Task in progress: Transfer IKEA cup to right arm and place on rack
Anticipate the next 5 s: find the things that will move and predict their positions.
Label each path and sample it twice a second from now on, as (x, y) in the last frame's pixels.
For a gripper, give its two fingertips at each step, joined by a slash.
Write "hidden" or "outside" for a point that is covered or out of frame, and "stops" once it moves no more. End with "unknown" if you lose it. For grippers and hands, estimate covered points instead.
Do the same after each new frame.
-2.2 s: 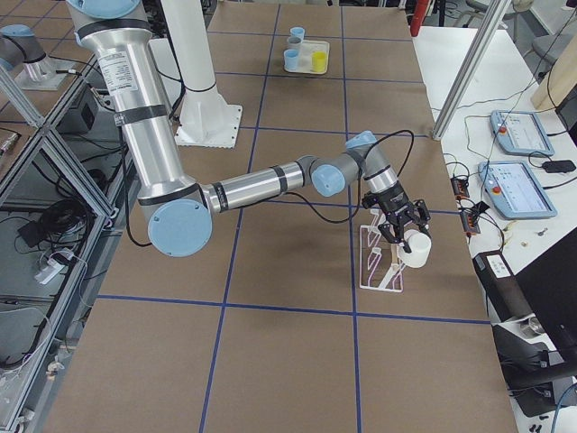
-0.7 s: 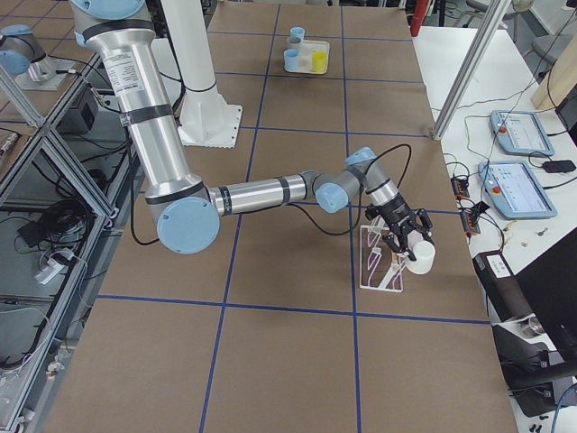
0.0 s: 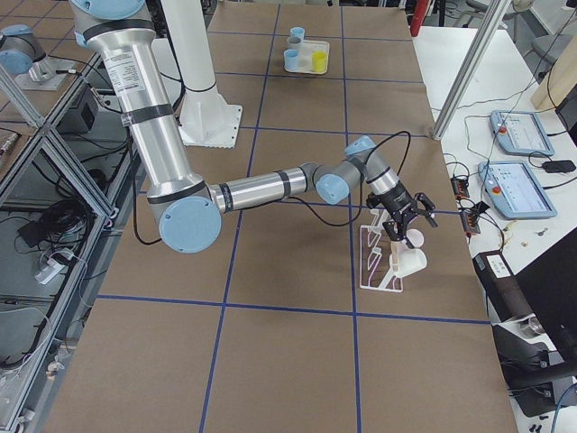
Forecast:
yellow cup: (319, 61) (319, 61) (319, 61) (319, 61) (319, 61) (319, 61) (320, 60) (321, 57) (323, 55) (322, 47) (319, 47)
robot's left gripper: outside/(331, 5) outside/(332, 5) outside/(332, 6) (333, 13)/(328, 20) (327, 35)/(323, 42) (323, 46)/(320, 53) (322, 52)/(321, 55) (321, 54)/(321, 54) (324, 49)/(324, 49) (323, 38)/(323, 38) (320, 39)/(320, 39)
robot's right gripper: (412, 247)/(433, 227) (398, 212)/(423, 194) (365, 172)/(392, 167) (335, 138)/(358, 145) (326, 128)/(347, 137) (325, 128)/(347, 136) (325, 128)/(347, 136) (325, 128)/(347, 136) (323, 126)/(344, 134) (314, 119)/(336, 125) (307, 112)/(328, 116)

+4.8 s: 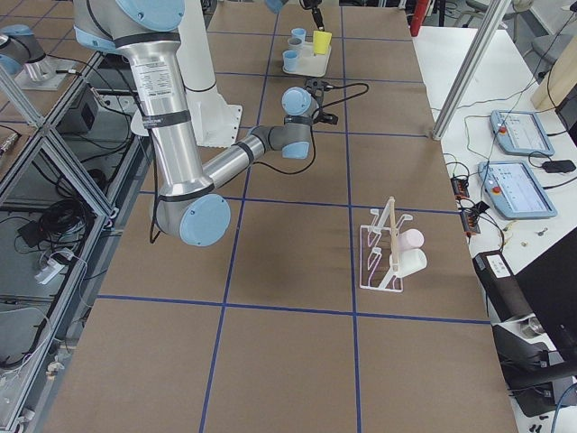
yellow cup: (322, 42) (315, 53) (309, 63) (305, 71) (305, 74) (305, 78) (306, 80) (307, 81) (326, 90) (348, 96) (378, 115)
robot's left gripper: (323, 37)/(323, 37) (313, 48)/(313, 48) (306, 63)/(306, 62) (306, 70)/(306, 70) (306, 76)/(306, 76) (306, 77)/(306, 77) (306, 76)/(306, 75) (310, 70)/(310, 65) (319, 56)/(317, 57) (332, 22)/(325, 30) (335, 1)/(326, 11)
robot's right gripper: (309, 116)/(331, 121) (302, 102)/(323, 106) (294, 88)/(314, 92) (291, 85)/(312, 90) (291, 84)/(311, 89) (294, 85)/(309, 88) (295, 86)/(310, 89) (296, 86)/(311, 90) (316, 95)/(330, 99) (338, 102)/(353, 105) (371, 120)/(389, 115)

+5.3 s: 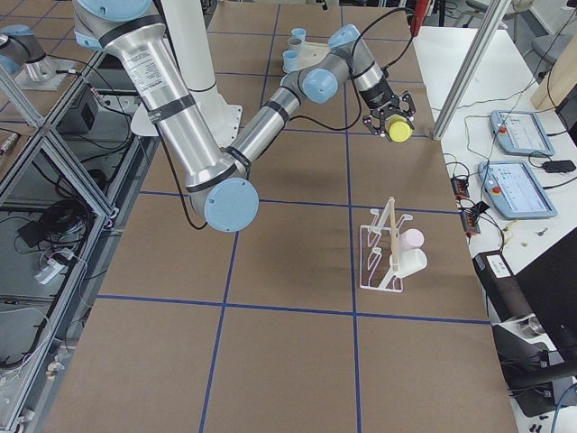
yellow cup: (398, 128) (408, 155) (418, 182) (422, 201) (419, 209) (416, 209) (412, 210) (410, 214) (407, 218) stops
robot's right gripper: (391, 139)/(411, 129) (409, 167)/(428, 154) (416, 200)/(433, 187) (420, 211)/(437, 197) (415, 218)/(432, 205) (411, 218)/(428, 206) (409, 217)/(424, 204) (407, 217)/(424, 202) (407, 208)/(429, 190) (392, 179)/(417, 166) (363, 136)/(387, 135)

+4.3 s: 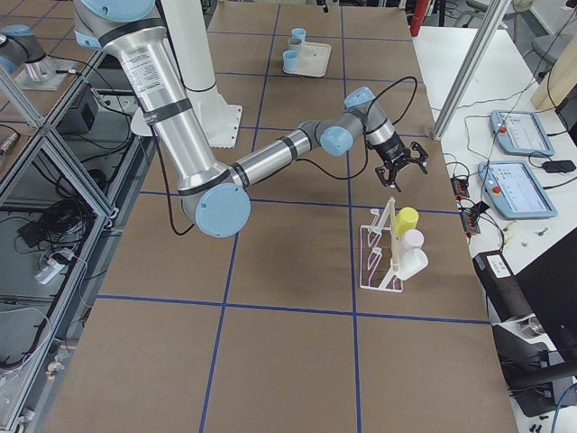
robot's left gripper: (335, 2)/(326, 12) (331, 5)/(323, 14) (321, 9)/(313, 18) (316, 14)/(309, 22) (312, 18)/(305, 26) (309, 24)/(302, 31) (306, 28)/(302, 32) stops
robot's right gripper: (400, 191)/(424, 175) (374, 151)/(399, 146) (344, 113)/(365, 118) (330, 97)/(349, 104) stops

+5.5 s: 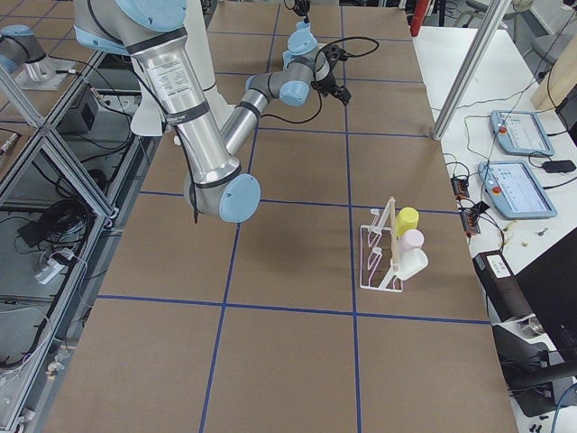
light blue cup: (303, 31) (312, 20) (321, 9) (312, 25) (303, 42) (298, 51) (297, 55) (297, 58) (296, 60) (296, 62) (295, 65)
robot's left gripper: (307, 23)/(307, 23) (320, 4)/(319, 4) (324, 0)/outside (314, 18)/(314, 18) (305, 37)/(305, 37) (301, 46)/(301, 45) (299, 50)/(299, 50) stops
robot's right gripper: (327, 96)/(346, 104) (317, 90)/(336, 97) (300, 82)/(320, 88) (290, 74)/(309, 81) (287, 69)/(306, 76) (285, 67)/(305, 73) (285, 66)/(305, 72) (285, 66)/(305, 72) (286, 67)/(304, 73) (288, 68)/(303, 73) (287, 74)/(301, 78)

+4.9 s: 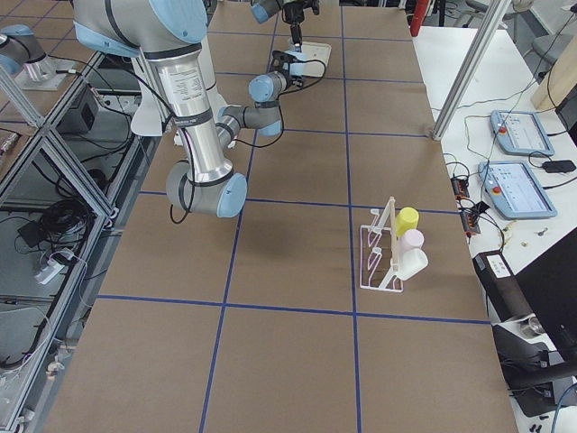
light blue cup: (295, 64) (297, 70) (306, 78) (328, 91) (345, 123) (363, 155) (372, 179) (374, 196) (375, 212) (376, 220) (377, 222)
robot's left gripper: (299, 55)/(299, 54) (302, 51)/(299, 47) (312, 44)/(308, 41) (324, 19)/(316, 25) outside/(323, 3) stops
robot's right gripper: (287, 72)/(301, 77) (287, 79)/(301, 84) (297, 86)/(310, 91) (318, 100)/(331, 102) (342, 121)/(357, 117) (361, 155)/(381, 146) (366, 203)/(388, 192) (365, 216)/(385, 206) (367, 221)/(387, 210) (373, 226)/(392, 214) (373, 228)/(391, 217)

